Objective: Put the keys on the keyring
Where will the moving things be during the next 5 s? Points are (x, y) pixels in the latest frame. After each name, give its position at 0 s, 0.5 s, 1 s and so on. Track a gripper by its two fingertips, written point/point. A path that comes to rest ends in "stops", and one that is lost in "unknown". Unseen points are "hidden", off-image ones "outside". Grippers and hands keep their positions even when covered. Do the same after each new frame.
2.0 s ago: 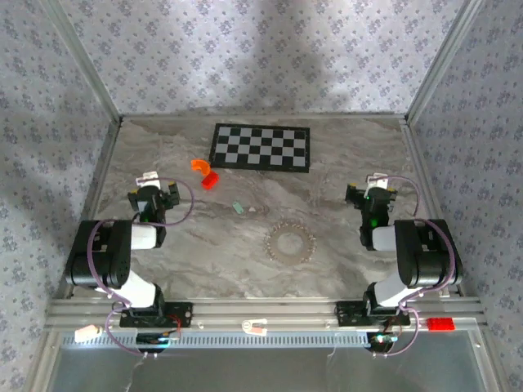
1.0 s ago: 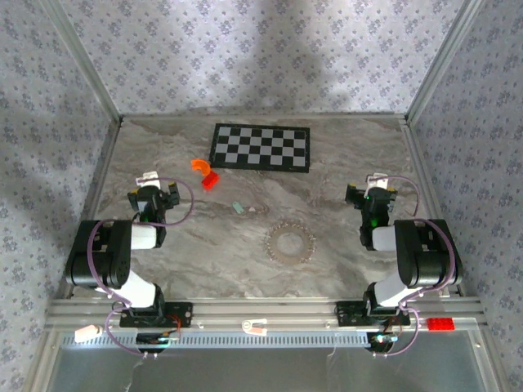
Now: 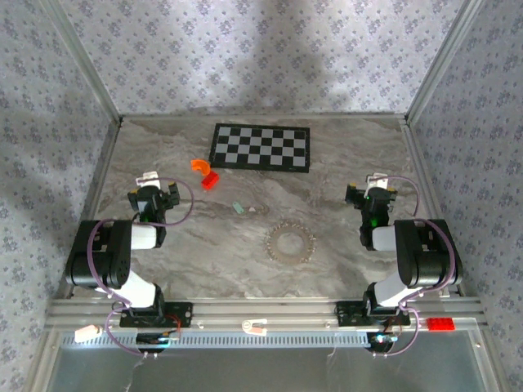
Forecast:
robot's left gripper: (139, 191)/(167, 185) (139, 191)/(167, 185) (139, 191)/(167, 185) (136, 189)/(165, 183) (147, 186)/(176, 179) (182, 204)/(209, 201) (212, 227)/(235, 230) (241, 248)/(254, 252) (260, 247)/(270, 250) (273, 249)/(282, 253) (273, 252)/(281, 256)
robot's right gripper: (356, 185)/(384, 189) (356, 185)/(384, 189) (356, 185)/(384, 189) (353, 183)/(382, 186) (347, 176)/(379, 181) (316, 199)/(347, 199) (305, 237)/(333, 237) (309, 242)/(336, 244) (312, 242)/(339, 246) (315, 242)/(341, 247) (317, 241)/(343, 248)

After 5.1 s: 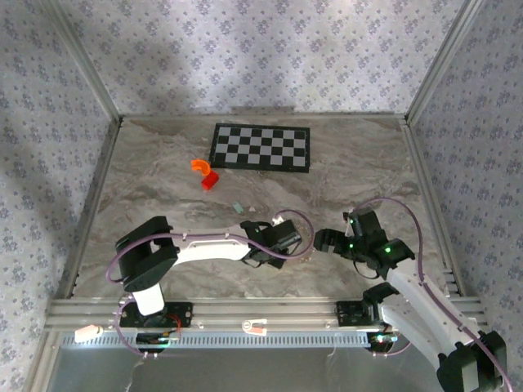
robot's left gripper: (271, 251)/(280, 255) (268, 252)/(276, 256) (269, 254)/(276, 257) (271, 256)/(277, 259) (271, 254)/(275, 257) (271, 254)/(274, 255) (267, 245)/(272, 248) (265, 250)/(268, 251) stops

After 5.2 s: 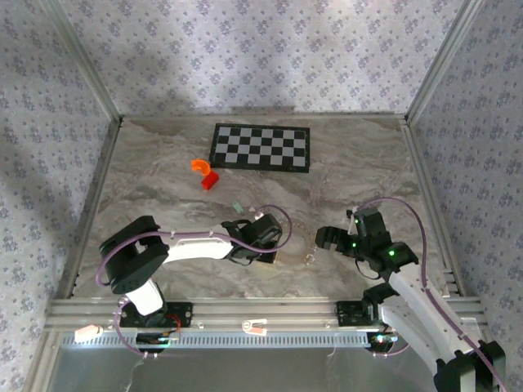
metal ring plate with small keyrings: (293, 243) (293, 243) (294, 243) (292, 243) (273, 246) (250, 251) (250, 247) (258, 250) (263, 245) (262, 246) (261, 251)
robot's left gripper: (268, 252)/(272, 253) (271, 252)/(274, 253) (273, 253)/(273, 253) (273, 251)/(273, 251) (267, 244)/(267, 244) (255, 234)/(255, 234) (247, 230)/(247, 230) (247, 231)/(247, 232) (253, 231)/(254, 231) stops
robot's right gripper: (319, 237)/(344, 243) (319, 236)/(344, 243) (319, 236)/(344, 243) (319, 236)/(344, 243) (320, 234)/(345, 239) (307, 231)/(330, 231) (292, 235)/(305, 227) (286, 226)/(290, 222) (272, 237)/(275, 232) (268, 244)/(273, 231) (269, 250)/(272, 238)

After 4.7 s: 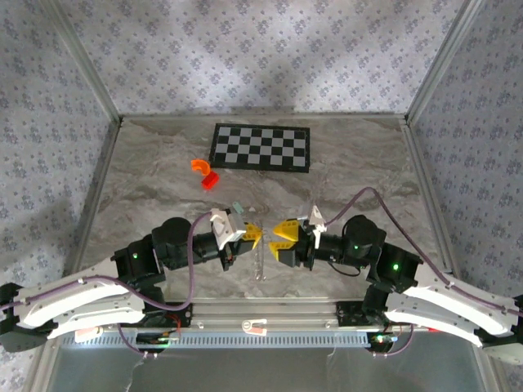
metal ring plate with small keyrings: (260, 251) (262, 251) (261, 255) (258, 258) (259, 252) (262, 250) (262, 254) (262, 258) (262, 261) stops
robot's left gripper: (260, 232)/(260, 232) (256, 232)/(256, 232) (257, 239)/(257, 239) (258, 236)/(258, 236) (258, 235)/(258, 235) (260, 235)/(260, 236) (256, 239)/(256, 239) (256, 242)/(256, 242) (259, 243)/(259, 243) stops
robot's right gripper: (269, 245)/(274, 232) (276, 248)/(278, 238) (277, 243)/(280, 233) (268, 247)/(270, 237) (263, 253)/(265, 243) (261, 251)/(262, 246) (289, 249)/(290, 240) (275, 252)/(278, 240) (268, 256)/(270, 241) (267, 253)/(268, 243) (269, 246)/(269, 246)

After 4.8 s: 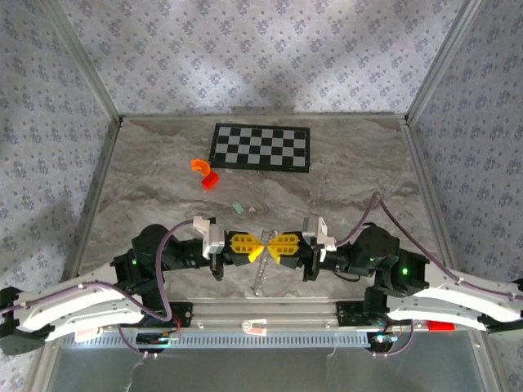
metal ring plate with small keyrings: (264, 262) (268, 261) (269, 259) (268, 260) (267, 265) (270, 265) (274, 266) (273, 270) (272, 274) stops
robot's left gripper: (262, 245)/(262, 245) (259, 240)/(260, 247) (245, 235)/(248, 249) (252, 243)/(254, 255) (264, 243)/(265, 254) (268, 243)/(269, 250) (270, 249)/(270, 249) (270, 253)/(270, 253) (263, 260)/(263, 260) (263, 261)/(263, 261) (267, 260)/(267, 260)
robot's right gripper: (268, 248)/(268, 245) (271, 245)/(271, 244) (273, 240)/(273, 240) (276, 249)/(276, 249) (274, 251)/(274, 251) (273, 251)/(273, 250) (273, 250)/(273, 250) (282, 261)/(285, 240) (273, 265)/(274, 251) (271, 267)/(271, 255) (270, 266)/(269, 256)

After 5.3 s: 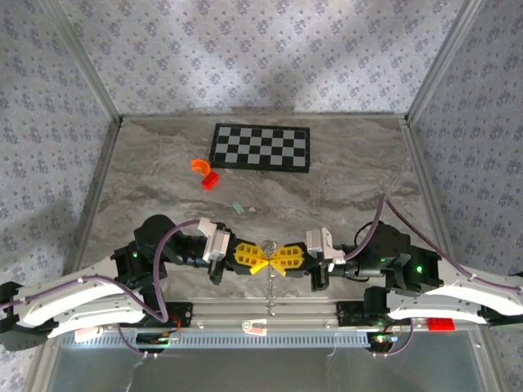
metal ring plate with small keyrings: (270, 277) (270, 272) (267, 270) (262, 268) (260, 267) (262, 268) (261, 278) (259, 287) (258, 287) (260, 285) (261, 269)
robot's left gripper: (268, 260)/(268, 260) (263, 249)/(263, 258) (253, 245)/(254, 257) (259, 248)/(259, 256) (261, 249)/(261, 254) (260, 251)/(260, 251) (252, 263)/(252, 263) (250, 273)/(250, 273) (252, 275)/(252, 275) (258, 272)/(258, 272) (259, 251)/(259, 251)
robot's right gripper: (270, 261)/(270, 260) (271, 260)/(271, 259) (270, 257)/(270, 257) (267, 259)/(267, 258) (267, 257)/(267, 256) (269, 265)/(271, 246) (276, 265)/(277, 252) (272, 276)/(272, 262) (266, 283)/(266, 271) (261, 276)/(261, 273) (267, 253)/(270, 238)

